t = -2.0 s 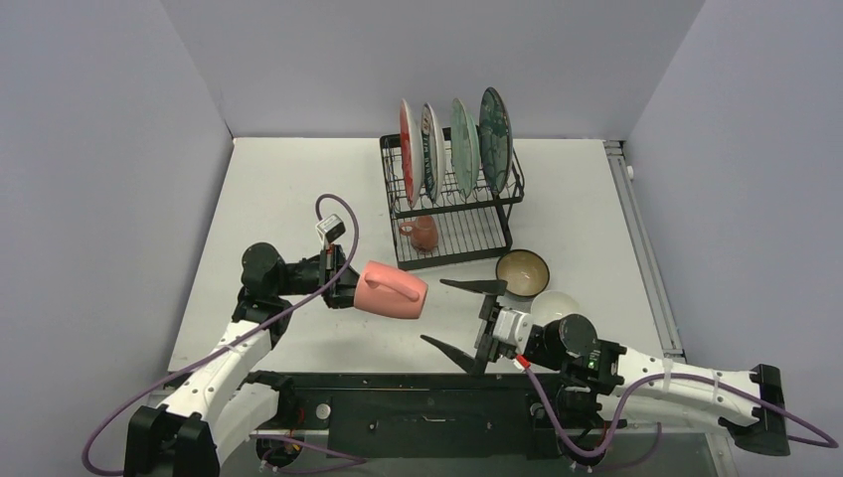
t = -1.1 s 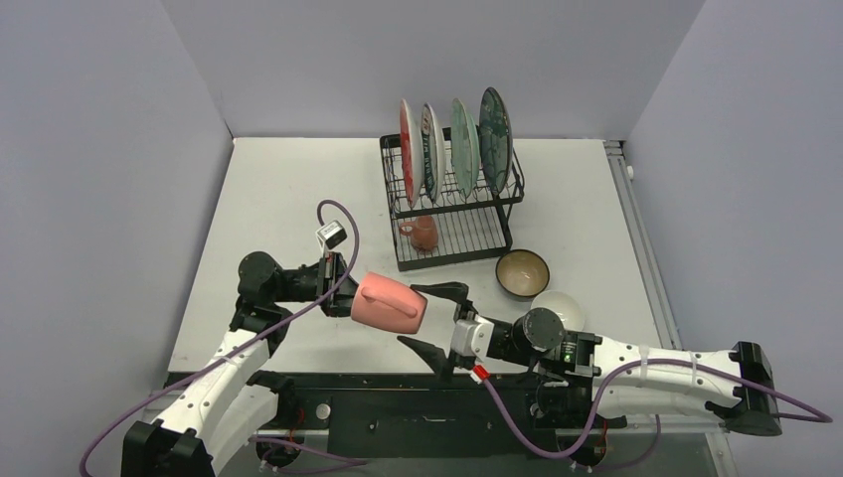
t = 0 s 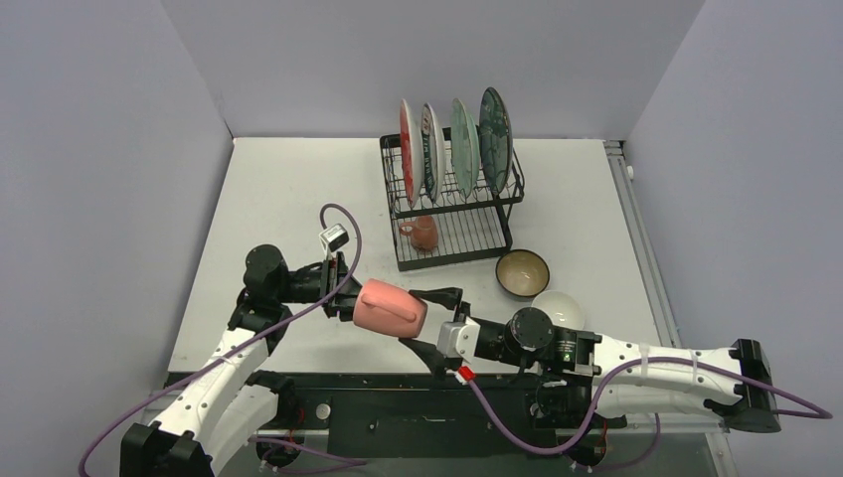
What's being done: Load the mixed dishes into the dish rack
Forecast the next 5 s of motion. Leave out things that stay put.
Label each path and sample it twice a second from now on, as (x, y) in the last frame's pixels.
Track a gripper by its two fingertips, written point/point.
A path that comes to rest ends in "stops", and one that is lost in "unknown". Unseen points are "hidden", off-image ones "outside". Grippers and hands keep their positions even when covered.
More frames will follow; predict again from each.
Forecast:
large pink mug: (390, 308) (404, 308) (407, 312) (411, 316) (408, 324) (409, 333) (412, 341) (425, 344) (425, 341) (422, 334) (417, 329)
robot's left gripper: (384, 310)/(383, 305) (384, 311)/(384, 305) (385, 310)/(385, 304) (385, 313)/(386, 307) (385, 326)/(388, 319) (384, 339)/(389, 331) (384, 347)/(390, 337) (381, 347)/(388, 338) (382, 340)/(389, 332) stops
robot's right gripper: (398, 334)/(406, 298) (412, 332)/(421, 296) (414, 336)/(423, 300) (416, 338)/(426, 303) (412, 345)/(421, 312) (412, 354)/(421, 322) (413, 357)/(422, 327) (420, 356)/(429, 328) (418, 353)/(429, 327) (412, 341)/(427, 319) (408, 335)/(425, 315)

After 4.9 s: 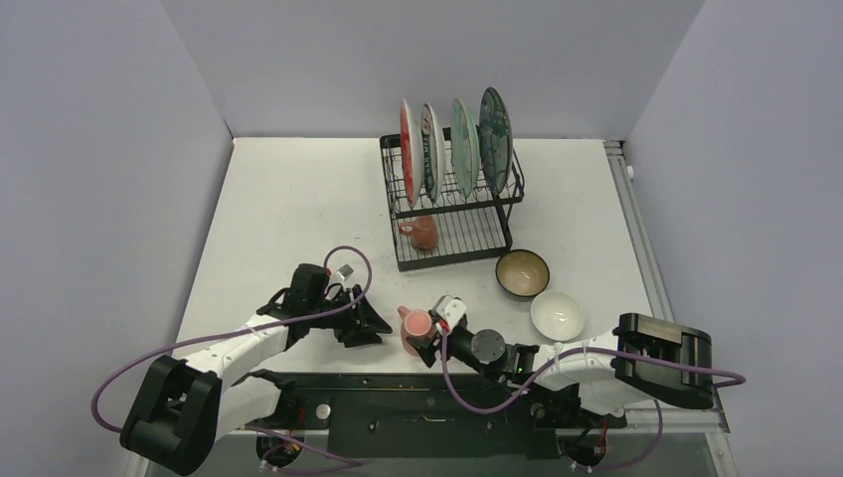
large pink mug: (418, 329) (417, 329) (416, 328) (415, 328) (414, 328) (415, 327) (424, 322) (448, 297) (472, 277) (476, 257) (475, 240)
robot's left gripper: (383, 338)/(391, 330) (383, 338)/(391, 330) (382, 339)/(391, 331) (382, 339)/(390, 331) (381, 339)/(390, 331) (382, 339)/(390, 331) (381, 325)/(390, 319) (374, 311)/(384, 307) (370, 304)/(381, 303) stops
robot's right gripper: (408, 335)/(425, 315) (408, 334)/(425, 314) (403, 334)/(423, 311) (403, 336)/(424, 313) (402, 336)/(423, 315) (402, 335)/(422, 315) (411, 334)/(432, 313) (435, 303)/(459, 287) (460, 283)/(487, 271) (464, 260)/(492, 252) (464, 239)/(491, 233)

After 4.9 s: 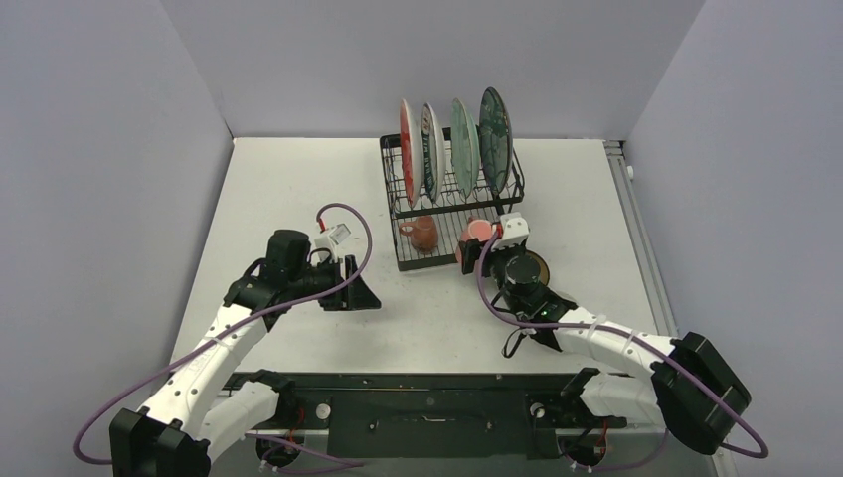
large pink mug: (476, 241) (475, 233) (474, 229) (474, 228) (472, 227) (470, 225) (470, 227) (469, 228) (460, 223) stops
robot's right gripper: (464, 240)/(491, 234) (463, 228)/(490, 225) (463, 223)/(490, 221) (463, 220)/(489, 219) (460, 215)/(487, 214) (458, 218)/(483, 217) (460, 228)/(486, 226) (457, 229)/(483, 227) (455, 223)/(485, 221) (455, 224)/(485, 222) (459, 230)/(488, 226)

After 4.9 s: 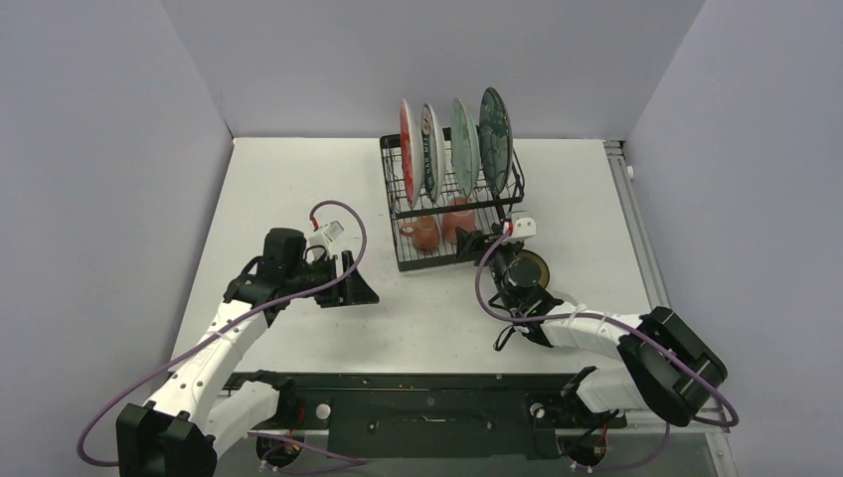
brown bowl: (522, 273) (522, 273) (522, 273) (522, 273) (522, 273) (522, 273) (521, 274) (514, 279) (507, 284) (484, 295) (446, 313)
robot's left gripper: (363, 300)/(377, 297) (357, 295)/(373, 293) (351, 274)/(369, 276) (354, 277)/(370, 283) (354, 283)/(371, 289) (359, 289)/(376, 297) stops
robot's right gripper: (459, 227)/(488, 225) (473, 246)/(504, 244) (505, 253)/(543, 262) (538, 272)/(565, 294) (541, 282)/(558, 298) (539, 284)/(554, 298) (534, 293)/(546, 303) (534, 295)/(538, 299) (532, 297)/(534, 300) (507, 309)/(510, 311) (462, 327)/(465, 327)

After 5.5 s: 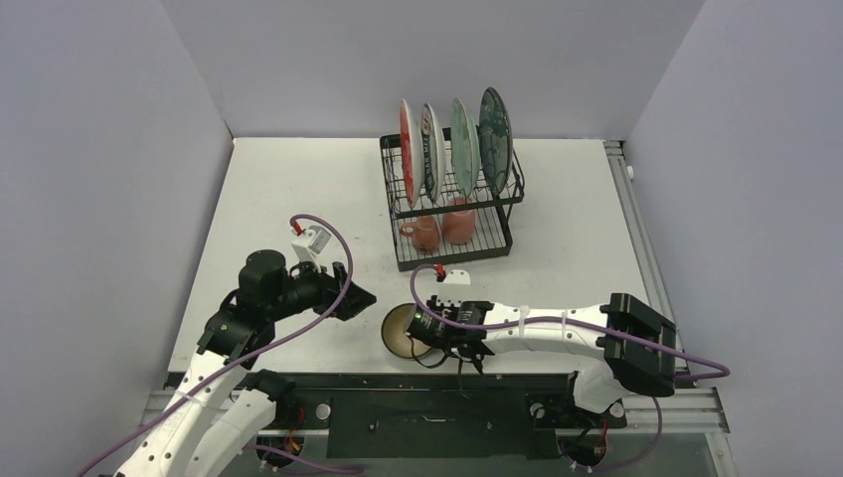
robot's left gripper: (354, 289)/(374, 295) (354, 289)/(374, 295) (354, 289)/(375, 295) (345, 286)/(373, 291) (333, 258)/(365, 254) (336, 214)/(369, 205) (356, 164)/(384, 156) (366, 150)/(391, 143) (368, 162)/(390, 155) (372, 166)/(389, 160) (378, 163)/(386, 161)
robot's right gripper: (436, 332)/(438, 332) (428, 332)/(443, 334) (425, 327)/(445, 328) (437, 307)/(458, 308) (454, 291)/(478, 291) (473, 295)/(496, 294) (479, 298)/(502, 296) (479, 302)/(501, 301) (480, 303)/(497, 301) (474, 303)/(487, 302) (468, 306)/(479, 305)

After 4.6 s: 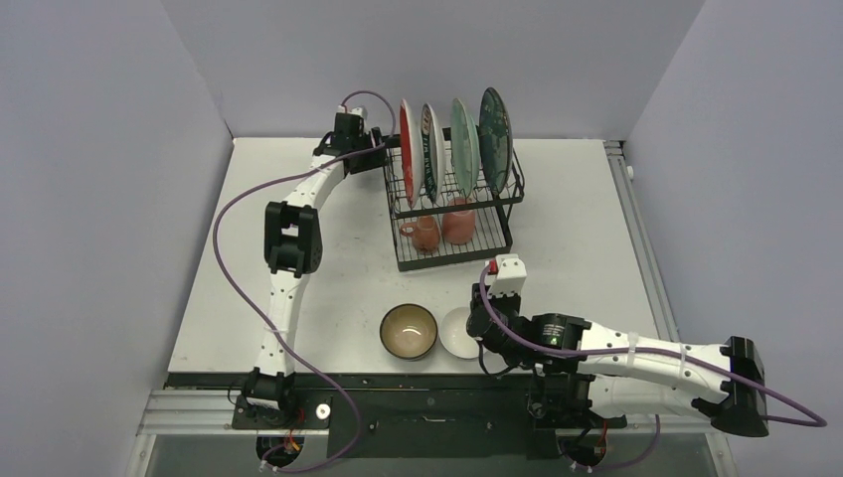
large pink mug: (458, 223) (456, 224) (451, 225) (442, 228) (436, 229) (429, 230) (427, 231) (428, 231) (436, 229) (455, 217) (469, 204)
black wire dish rack: (450, 199) (448, 200) (440, 203) (425, 206) (418, 207) (410, 208) (407, 208) (407, 208) (413, 207) (427, 197) (435, 188)
small terracotta mug: (421, 233) (421, 235) (417, 239) (409, 245) (405, 247) (400, 249) (398, 250) (399, 251) (409, 251) (438, 241) (460, 229)
red and teal plate: (411, 152) (408, 155) (401, 160) (387, 169) (380, 172) (373, 176) (370, 178) (372, 178) (385, 179) (420, 172) (446, 163)
white plate with patterned rim: (433, 153) (430, 155) (423, 160) (409, 166) (402, 168) (395, 170) (391, 171) (392, 172) (403, 172) (435, 163) (456, 154)
light green plate: (465, 148) (462, 149) (454, 151) (440, 155) (432, 156) (424, 158) (420, 158) (421, 159) (431, 157) (453, 144) (466, 132)
dark green plate: (495, 141) (492, 142) (484, 142) (469, 142) (461, 143) (453, 143) (449, 144) (450, 144) (457, 140) (471, 125) (478, 111)
robot's left gripper: (372, 165)/(388, 160) (379, 163)/(385, 162) (368, 171)/(371, 171) (343, 184)/(346, 184) (332, 193)/(335, 192) (332, 195)/(334, 194) (330, 195)/(332, 194) (330, 195)/(332, 194) (332, 199)/(335, 198) (343, 212)/(352, 208) (350, 225)/(361, 220)
robot's right gripper: (473, 303)/(485, 302) (468, 306)/(478, 306) (472, 301)/(481, 301) (462, 289)/(470, 290) (409, 297)/(409, 297) (373, 295)/(373, 295) (375, 295)/(375, 295) (375, 285)/(375, 285) (385, 282)/(385, 282) (423, 270)/(423, 270) (447, 265)/(447, 265)

